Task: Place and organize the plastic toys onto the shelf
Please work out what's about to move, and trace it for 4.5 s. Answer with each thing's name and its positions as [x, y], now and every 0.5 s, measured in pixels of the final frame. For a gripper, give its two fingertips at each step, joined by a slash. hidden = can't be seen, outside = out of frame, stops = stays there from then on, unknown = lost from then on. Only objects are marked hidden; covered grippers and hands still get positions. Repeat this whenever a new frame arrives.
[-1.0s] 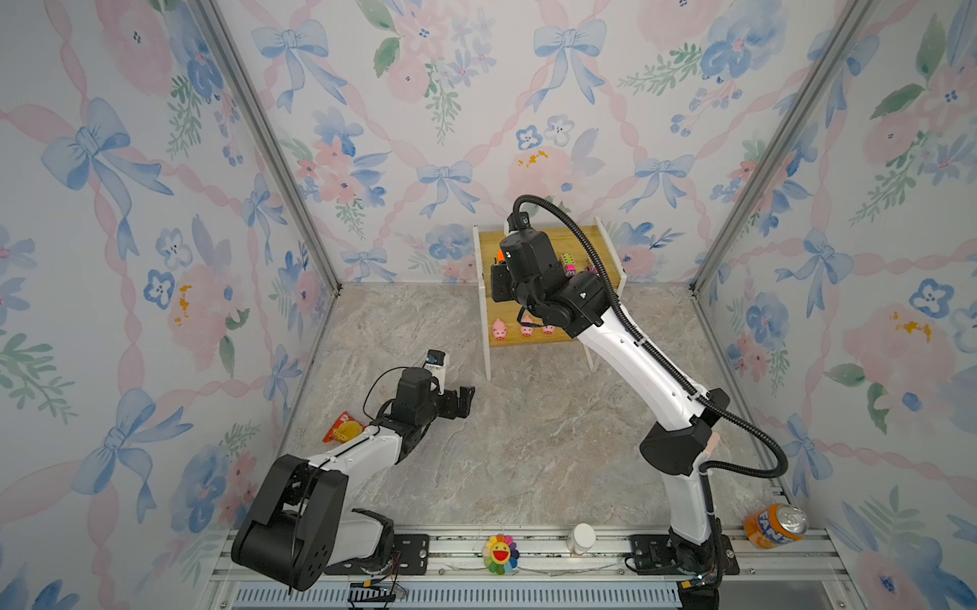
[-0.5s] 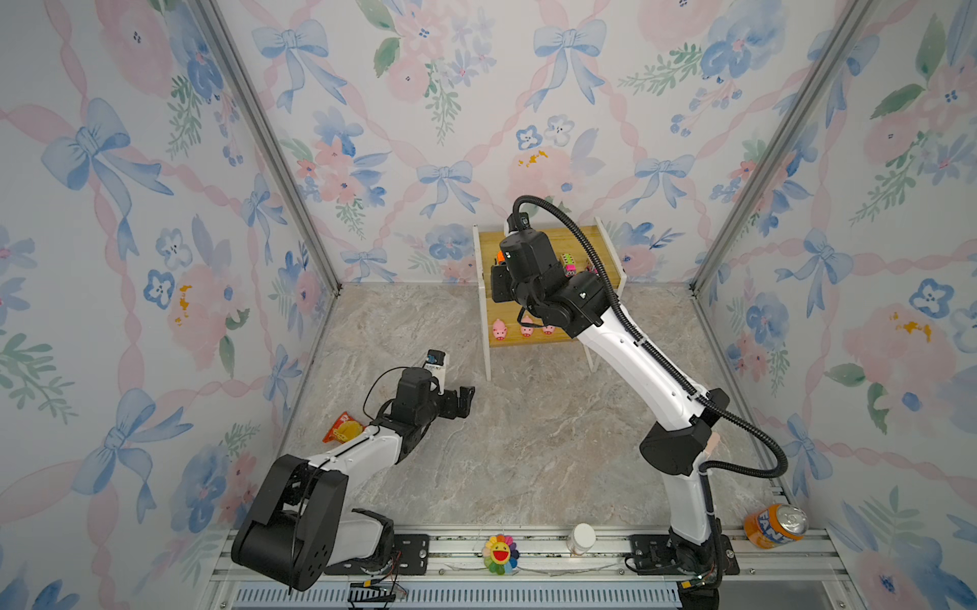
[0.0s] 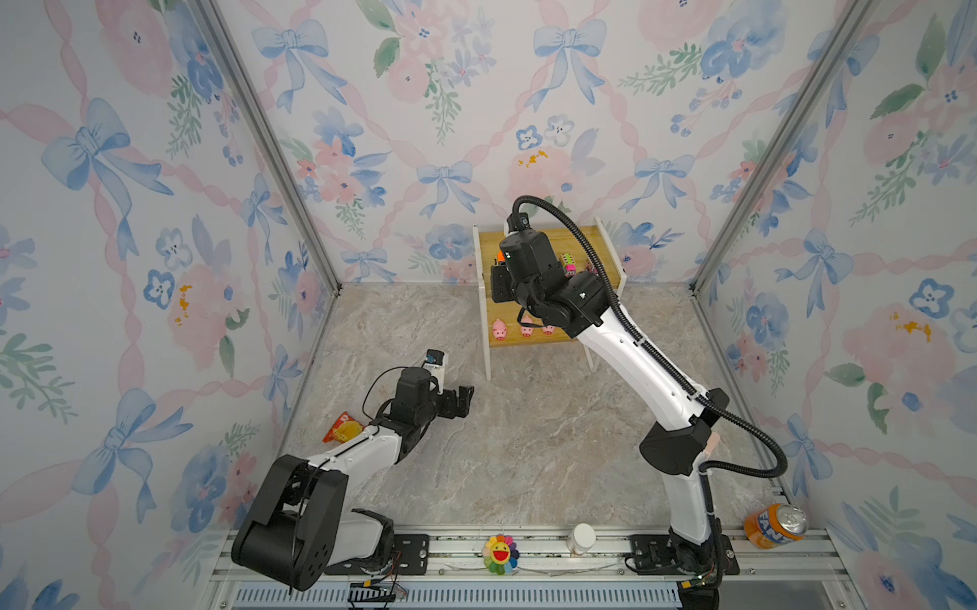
left gripper: [473, 387]/[467, 412] [473, 387]/[467, 412] [473, 387]/[467, 412] [473, 387]/[467, 412] [473, 387]/[467, 412] [473, 387]/[467, 412] [472, 386]/[466, 411] [463, 376]/[451, 392] [443, 364]/[418, 363] [424, 373]/[395, 372]
right gripper: [496, 265]/[510, 265] [496, 266]/[510, 266] [496, 267]/[510, 267] [494, 270]/[509, 270] [493, 270]/[511, 270] [494, 269]/[513, 269] [542, 287]/[556, 279] [641, 345]/[645, 320] [644, 387]/[648, 363] [626, 391]/[628, 367]

